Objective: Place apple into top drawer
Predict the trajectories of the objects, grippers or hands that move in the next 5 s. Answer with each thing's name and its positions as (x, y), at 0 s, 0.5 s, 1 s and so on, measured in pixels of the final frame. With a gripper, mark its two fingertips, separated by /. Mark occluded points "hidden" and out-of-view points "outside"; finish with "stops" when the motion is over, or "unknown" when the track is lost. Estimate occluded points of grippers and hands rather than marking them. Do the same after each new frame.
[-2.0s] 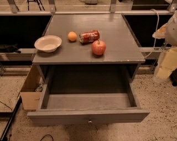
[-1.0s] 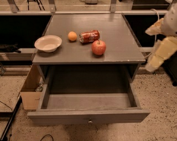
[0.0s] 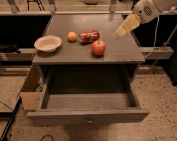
red apple: (98, 48) (98, 48) (98, 48) (98, 48) (98, 48) (98, 48) (98, 48) (98, 48) (97, 49) (97, 49) (103, 54)
robot gripper: (115, 37)/(122, 23) (107, 36)/(114, 24) (98, 35)/(107, 25) (97, 41)/(104, 31) (96, 46)/(102, 36) (94, 51)/(99, 40) (91, 56)/(96, 45) (92, 55)/(96, 45) (92, 54)/(96, 46) (92, 54)/(96, 46) (98, 59)/(101, 51)

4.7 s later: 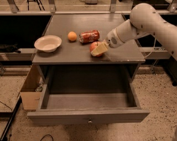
red apple: (97, 49) (105, 57) (113, 65) (118, 74) (115, 85) (110, 85) (107, 86) (102, 87) (97, 87) (95, 88) (93, 91)
robot gripper: (92, 54)/(96, 46) (100, 62)/(103, 53) (108, 71)/(111, 61) (113, 79)/(115, 70) (110, 89)/(112, 82) (105, 89)/(107, 82) (102, 90)/(104, 83) (98, 91)/(99, 84) (92, 90)/(94, 84) (90, 91)/(92, 85) (88, 94)/(90, 88)

